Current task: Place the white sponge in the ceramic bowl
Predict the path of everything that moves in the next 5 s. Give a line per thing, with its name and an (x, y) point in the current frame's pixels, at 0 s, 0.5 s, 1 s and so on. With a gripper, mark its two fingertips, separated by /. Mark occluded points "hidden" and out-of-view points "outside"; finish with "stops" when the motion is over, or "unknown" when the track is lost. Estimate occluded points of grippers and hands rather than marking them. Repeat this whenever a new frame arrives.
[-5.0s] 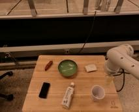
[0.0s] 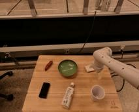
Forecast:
robot's right gripper: (98, 78)/(89, 67) (99, 79)/(89, 68) (99, 79)/(90, 69) (100, 80)/(90, 70) (100, 81)/(90, 71) (100, 81)/(91, 73) (97, 78)/(94, 75) (96, 77)/(95, 77) (95, 78)/(94, 77) (91, 78)/(90, 77) (94, 77)/(88, 72)

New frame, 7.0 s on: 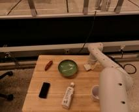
white sponge: (89, 67) (87, 67) (84, 67) (82, 66) (79, 66) (76, 66) (74, 66) (73, 67) (73, 67) (72, 68) (72, 68)
robot's right gripper: (91, 69)/(89, 66) (91, 67)/(90, 67) (90, 65)/(90, 65) (89, 59)/(88, 59) (84, 62)/(83, 61) (78, 64)/(77, 64) (75, 66)/(74, 65) (73, 67)/(73, 67) (73, 68)/(72, 68) (72, 69)/(72, 69) (72, 69)/(71, 69)

